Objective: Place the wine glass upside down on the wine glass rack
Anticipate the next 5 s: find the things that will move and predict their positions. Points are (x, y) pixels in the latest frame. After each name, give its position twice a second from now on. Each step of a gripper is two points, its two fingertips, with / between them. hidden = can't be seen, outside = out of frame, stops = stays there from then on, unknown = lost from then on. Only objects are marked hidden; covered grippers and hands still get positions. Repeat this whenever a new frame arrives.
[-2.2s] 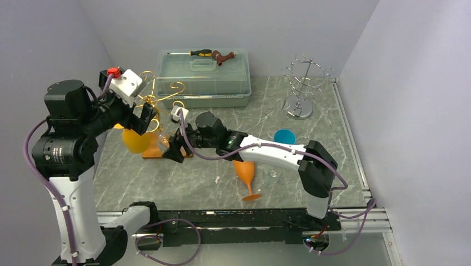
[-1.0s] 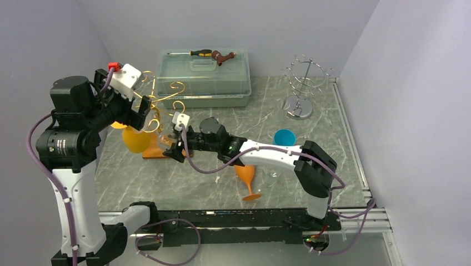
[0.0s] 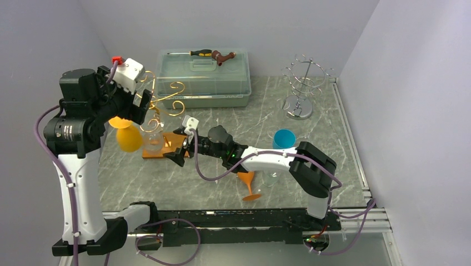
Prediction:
robot's left gripper: (122, 91)/(149, 105) (124, 93)/(150, 107) (125, 88)/(151, 102) (126, 90)/(152, 103) (125, 91)/(151, 105) (130, 96)/(147, 105) (137, 97)/(145, 101) (138, 97)/(150, 104) (143, 100)/(148, 103) (146, 102)/(147, 103) (147, 102)/(148, 103)
robot's right gripper: (163, 154)/(173, 133) (174, 151)/(186, 131) (211, 139)/(231, 127) (231, 145)/(252, 138) (237, 147)/(258, 141) (203, 99)/(220, 93) (192, 87)/(205, 84) (183, 79)/(192, 79) (179, 83)/(183, 84) (180, 85)/(181, 85) (184, 87)/(185, 88)

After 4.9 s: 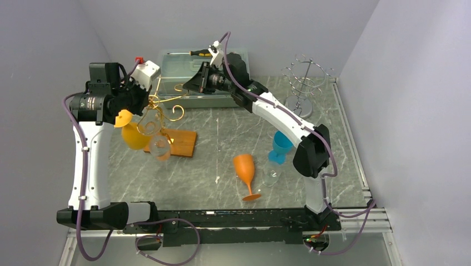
clear wine glass: (157, 141) (156, 142) (155, 143) (155, 144) (155, 144) (155, 140) (156, 135) (156, 132) stops
robot's left gripper: (147, 102)/(148, 103) (147, 104)/(148, 104) (147, 104)/(148, 104) (148, 104)/(148, 104) (148, 104)/(149, 104) (149, 104)/(149, 104) (149, 103)/(149, 103) (151, 102)/(151, 102) (150, 100)/(152, 102) (144, 97)/(157, 107) (145, 95)/(155, 104)
robot's right gripper: (184, 87)/(184, 87) (185, 89)/(186, 89) (186, 89)/(187, 89) (186, 90)/(187, 90) (187, 89)/(188, 89) (188, 90)/(191, 90) (197, 87)/(201, 88) (202, 93)/(206, 93) (204, 88)/(209, 88) (211, 93)/(217, 92) (214, 95)/(222, 94)

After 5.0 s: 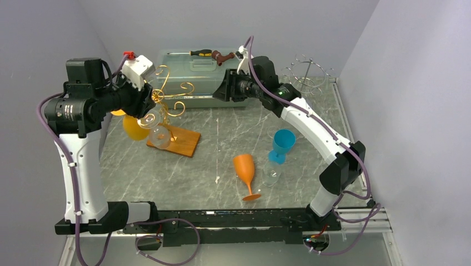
orange wine glass: (247, 175) (247, 175) (247, 175) (247, 175) (247, 175) (247, 175) (241, 174) (235, 174) stops
robot's left gripper: (145, 96)/(155, 104) (148, 101)/(154, 105) (147, 97)/(155, 103) (147, 97)/(155, 103) (141, 88)/(162, 105) (140, 88)/(161, 105) (140, 88)/(161, 106) (142, 96)/(162, 113) (141, 98)/(161, 116) (145, 100)/(164, 118) (145, 100)/(165, 118)
robot's right gripper: (214, 95)/(222, 94) (217, 100)/(226, 99) (224, 101)/(234, 100) (232, 104)/(244, 102) (229, 138)/(249, 132) (236, 168)/(256, 160) (233, 172)/(248, 166) (229, 167)/(240, 162) (230, 159)/(238, 157) stops

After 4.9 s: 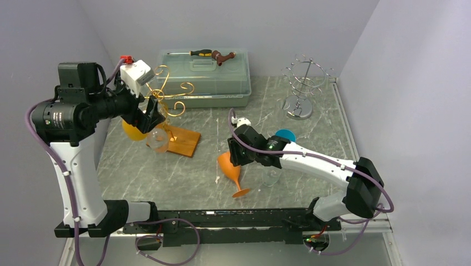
robot's left gripper: (145, 100)/(165, 118) (146, 100)/(165, 119) (146, 101)/(165, 120) (146, 102)/(165, 121) (148, 107)/(166, 126) (149, 104)/(167, 122) (150, 105)/(167, 123) (148, 103)/(166, 123) (148, 104)/(166, 123) (148, 98)/(166, 119) (156, 101)/(171, 123)
robot's right gripper: (232, 160)/(239, 157) (232, 159)/(239, 157) (229, 162)/(243, 158) (226, 168)/(246, 162) (228, 175)/(245, 169) (227, 177)/(244, 171) (225, 174)/(241, 169) (226, 175)/(242, 171) (227, 176)/(242, 172) (233, 174)/(238, 172) (229, 153)/(230, 153)

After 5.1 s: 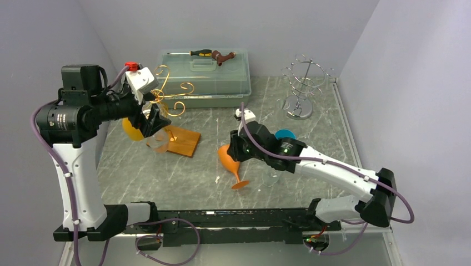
orange wine glass: (232, 164) (232, 164) (232, 161) (226, 150) (215, 144) (200, 154) (190, 153) (177, 143) (172, 139) (169, 118) (168, 118)
robot's left gripper: (157, 98)/(171, 121) (158, 94)/(172, 118) (157, 96)/(171, 121) (158, 98)/(172, 125) (165, 100)/(175, 131) (169, 104)/(176, 135) (175, 116)/(177, 144) (176, 128)/(176, 128) (168, 120)/(168, 120) (159, 102)/(159, 102) (156, 102)/(156, 102)
robot's right gripper: (228, 152)/(232, 150) (232, 174)/(245, 168) (235, 172)/(237, 171) (229, 157)/(229, 157) (229, 156)/(230, 154) (215, 158)/(215, 157) (207, 155)/(207, 154) (196, 146)/(196, 144) (189, 144)/(195, 111) (218, 141)/(230, 109) (221, 150)/(237, 127)

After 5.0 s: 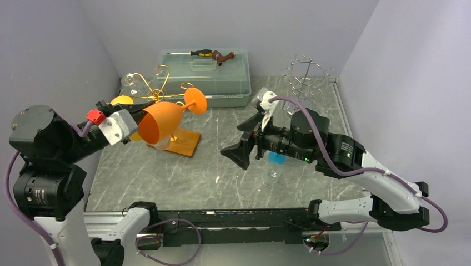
orange wine glass: (168, 118) (167, 120) (165, 124) (160, 123) (155, 109) (158, 102) (158, 107) (157, 107) (160, 107) (194, 105) (192, 135)
robot's left gripper: (156, 102)/(156, 102) (156, 104)/(156, 104) (153, 108)/(153, 108) (149, 108)/(149, 108) (140, 100)/(140, 100) (143, 97)/(143, 97) (143, 110)/(143, 110) (144, 108)/(144, 108) (134, 102)/(156, 122) (141, 111)/(161, 141) (147, 86)/(164, 117)
robot's right gripper: (221, 150)/(237, 127) (222, 151)/(239, 132) (214, 149)/(231, 131) (208, 147)/(225, 130) (189, 138)/(202, 126) (171, 117)/(174, 106) (152, 109)/(147, 97) (146, 111)/(141, 103) (148, 112)/(148, 105) (182, 112)/(189, 96) (183, 153)/(186, 132)

